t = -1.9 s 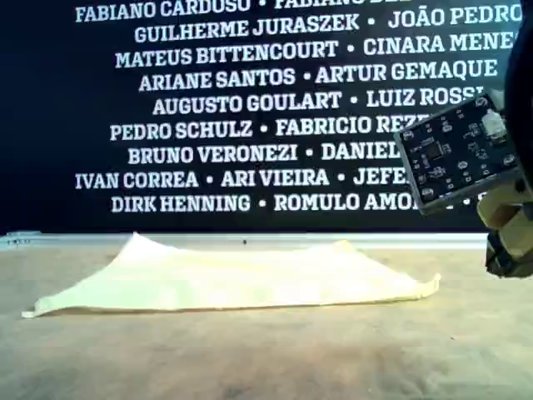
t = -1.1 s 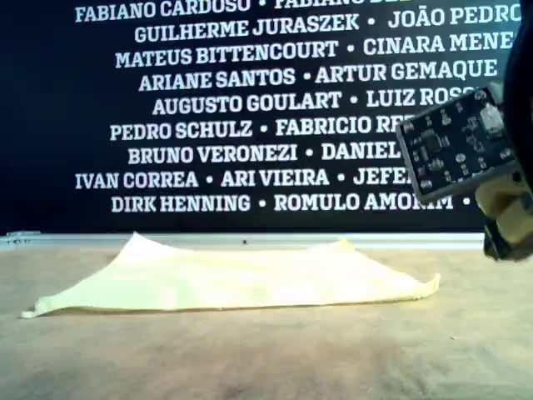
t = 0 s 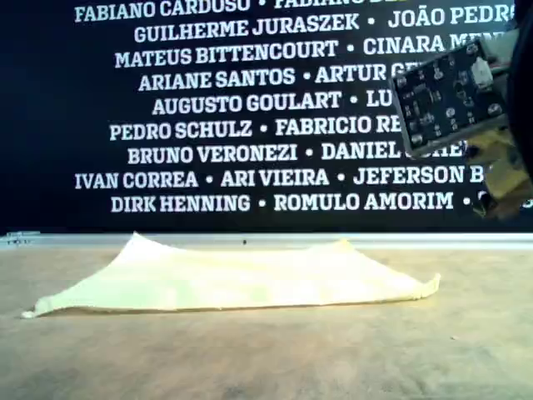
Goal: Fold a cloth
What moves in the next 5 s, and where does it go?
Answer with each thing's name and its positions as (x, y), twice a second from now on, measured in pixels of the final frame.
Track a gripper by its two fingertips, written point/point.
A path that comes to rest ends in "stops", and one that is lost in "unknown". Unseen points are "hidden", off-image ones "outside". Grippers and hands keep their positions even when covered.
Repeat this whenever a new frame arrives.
left gripper: outside (8, 285)/(41, 251) (30, 303)/(67, 266) (51, 314)/(85, 279) (57, 316)/(90, 282) (55, 311)/(85, 278) (57, 308)/(81, 282) (67, 298)/(80, 281) (68, 297)/(79, 281) (47, 285)/(59, 269) (19, 290)/(28, 273)
right gripper: (479, 213)/(464, 157) (476, 262)/(462, 215) (448, 289)/(435, 258) (416, 302)/(403, 272) (401, 305)/(388, 275) (396, 300)/(384, 271) (396, 299)/(384, 275) (395, 300)/(389, 280) (396, 301)/(392, 283) (401, 281)/(397, 261) (394, 270)/(390, 249)

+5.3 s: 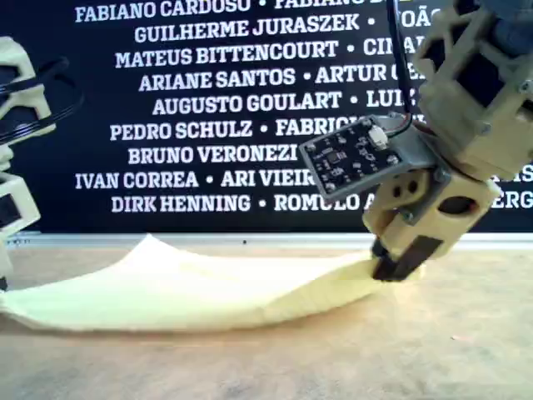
pale yellow cloth: (208, 291) (223, 280) (226, 265) (231, 252) (235, 257) (233, 262) (231, 263) (232, 266) stops
left gripper: (0, 310)/(4, 292) (20, 271)/(26, 258) (57, 234)/(66, 224) (100, 223)/(107, 213) (118, 238)/(126, 227) (120, 243)/(129, 231) (118, 243)/(129, 224) (110, 229)/(124, 199) (58, 134)/(76, 98) outside outside
right gripper: (378, 278)/(374, 256) (376, 261)/(372, 245) (371, 240)/(366, 230) (370, 230)/(365, 221) (372, 237)/(368, 228) (379, 239)/(370, 225) (384, 244)/(371, 224) (390, 234)/(377, 211) (408, 155)/(394, 129) (433, 112)/(419, 79) (457, 159)/(443, 119)

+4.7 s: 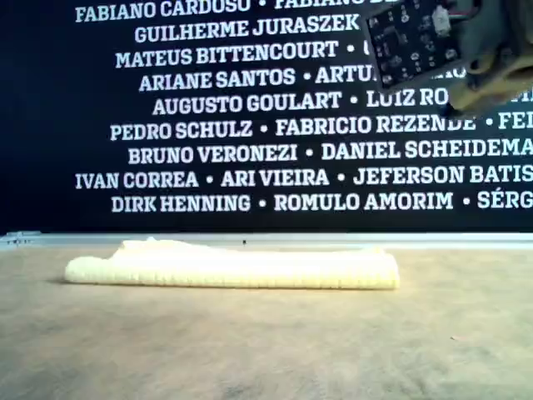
left gripper: outside outside outside outside outside outside outside (90, 285)/(109, 248) (101, 281)/(119, 247) (97, 281)/(114, 251) (90, 282)/(106, 263)
right gripper: (442, 114)/(430, 77) (467, 189)/(452, 148) (476, 233)/(458, 187) (451, 209)/(434, 166) (428, 207)/(414, 166) (409, 239)/(396, 198) (390, 271)/(379, 231) (378, 290)/(368, 250) (376, 289)/(366, 249) (372, 287)/(366, 255) (373, 287)/(369, 265)

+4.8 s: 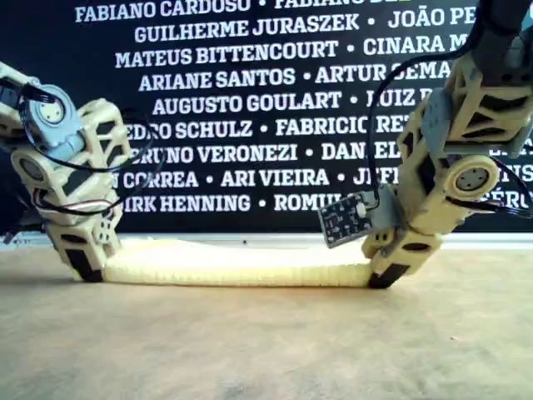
pale yellow cloth: (234, 266) (229, 268) (217, 267) (206, 276) (198, 287) stops
left gripper: (97, 281)/(112, 262) (80, 284)/(96, 265) (36, 272)/(51, 254) (12, 287)/(24, 262) (0, 307)/(10, 273) outside outside outside outside outside outside
right gripper: (372, 287)/(368, 265) (374, 288)/(369, 266) (375, 278)/(371, 256) (382, 291)/(377, 266) (392, 302)/(385, 272) (409, 270)/(395, 231) (423, 232)/(407, 180) (416, 184)/(404, 141) (412, 184)/(401, 145) (411, 254)/(397, 215) (409, 308)/(393, 270)

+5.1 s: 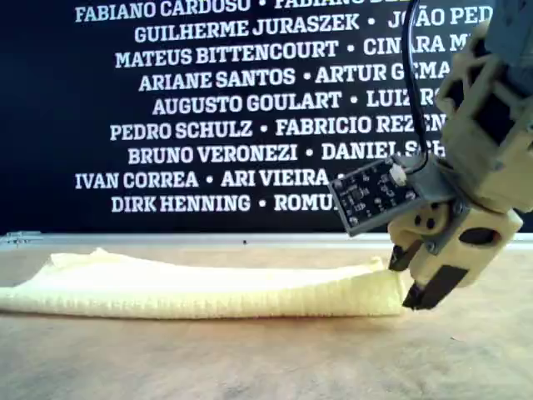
pale yellow cloth: (198, 290) (198, 292) (198, 292) (198, 292) (198, 292) (198, 279) (198, 266) (198, 253) (142, 265) (110, 283) (108, 281)
right gripper: (407, 306)/(391, 267) (411, 293)/(394, 253) (411, 290)/(391, 242) (377, 327)/(359, 279) (374, 324)/(354, 278) (332, 268)/(316, 235) (290, 213)/(278, 191) (247, 157)/(241, 148) (112, 176)/(106, 167) (27, 280)/(21, 270) (23, 267)/(17, 251)

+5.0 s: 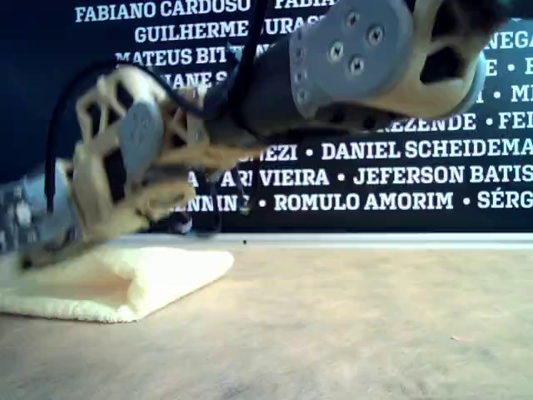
right gripper: (23, 267)/(17, 251) (103, 225)/(96, 211) (183, 182)/(175, 172) (262, 140)/(254, 132) (428, 125)/(421, 117) (502, 152)/(494, 142) (521, 158)/(513, 148) (531, 174)/(525, 164) (531, 218)/(528, 209) (531, 263)/(531, 254) (531, 272)/(531, 262)

